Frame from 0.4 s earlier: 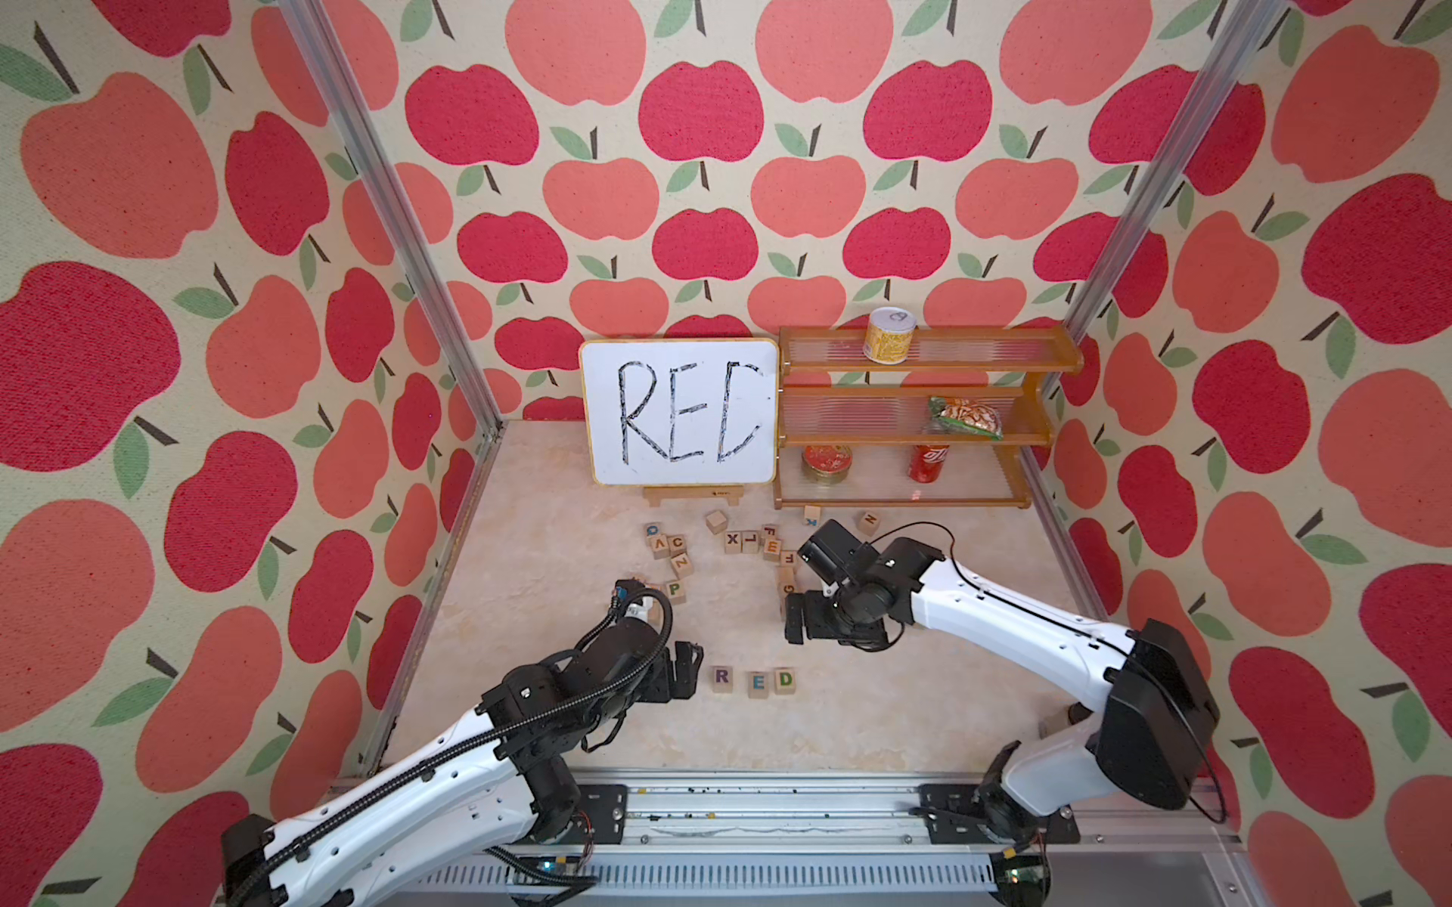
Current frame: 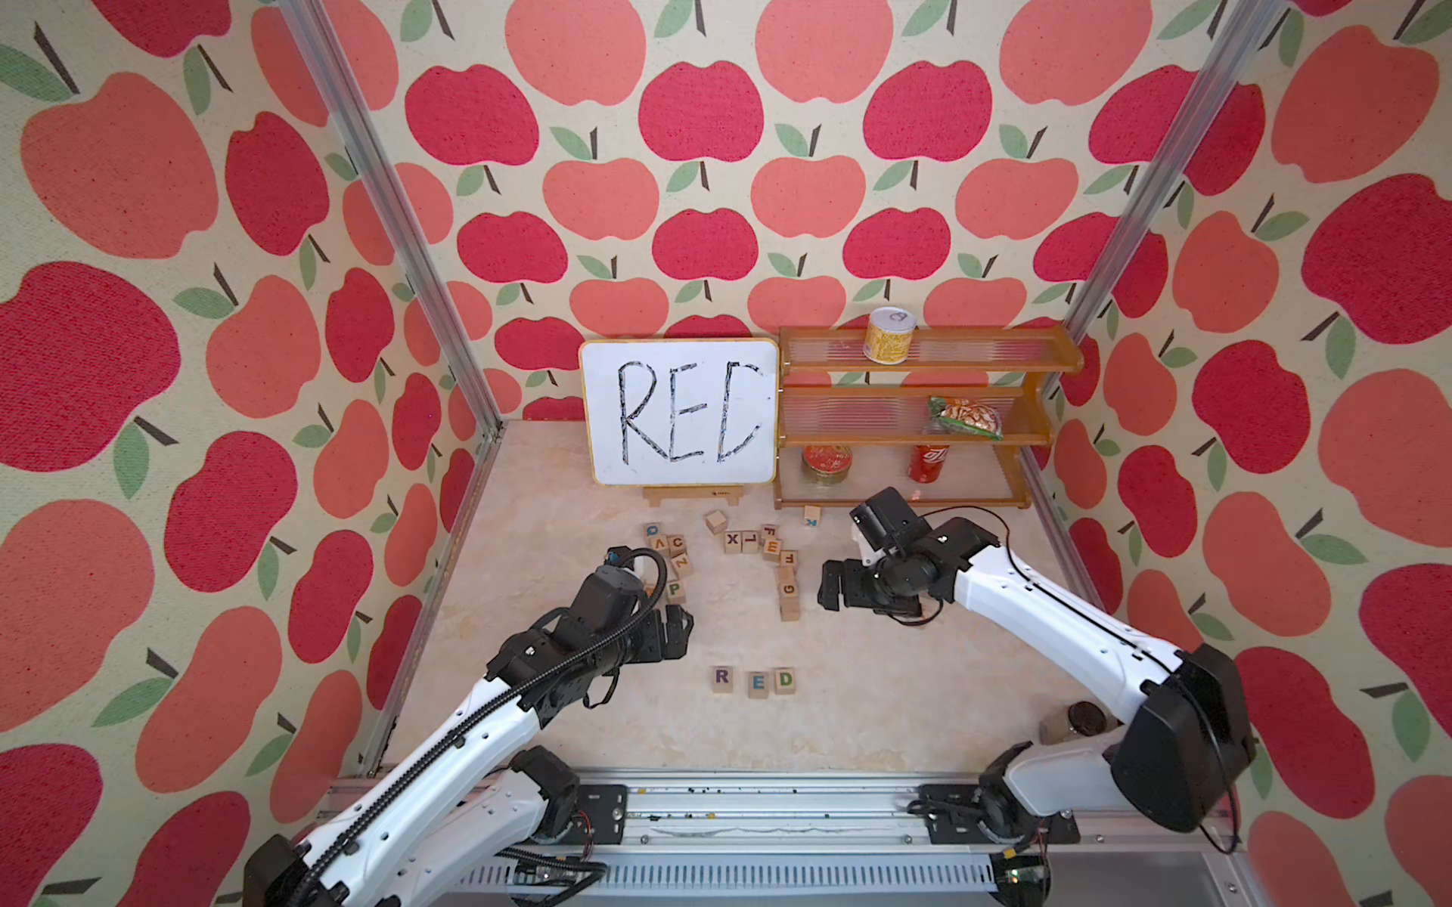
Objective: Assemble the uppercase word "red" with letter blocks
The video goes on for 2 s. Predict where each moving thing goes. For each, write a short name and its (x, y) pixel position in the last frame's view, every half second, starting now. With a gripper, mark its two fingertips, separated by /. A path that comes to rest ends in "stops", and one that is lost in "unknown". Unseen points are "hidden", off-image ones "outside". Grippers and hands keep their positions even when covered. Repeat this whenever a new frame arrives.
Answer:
robot's left gripper: (631, 626)/(688, 621) (602, 594)/(657, 583) (539, 570)/(591, 548) (518, 558)/(567, 538) (541, 558)/(593, 549)
robot's right gripper: (819, 599)/(876, 605) (870, 560)/(924, 566) (918, 536)/(972, 540) (929, 537)/(983, 540) (931, 556)/(987, 559)

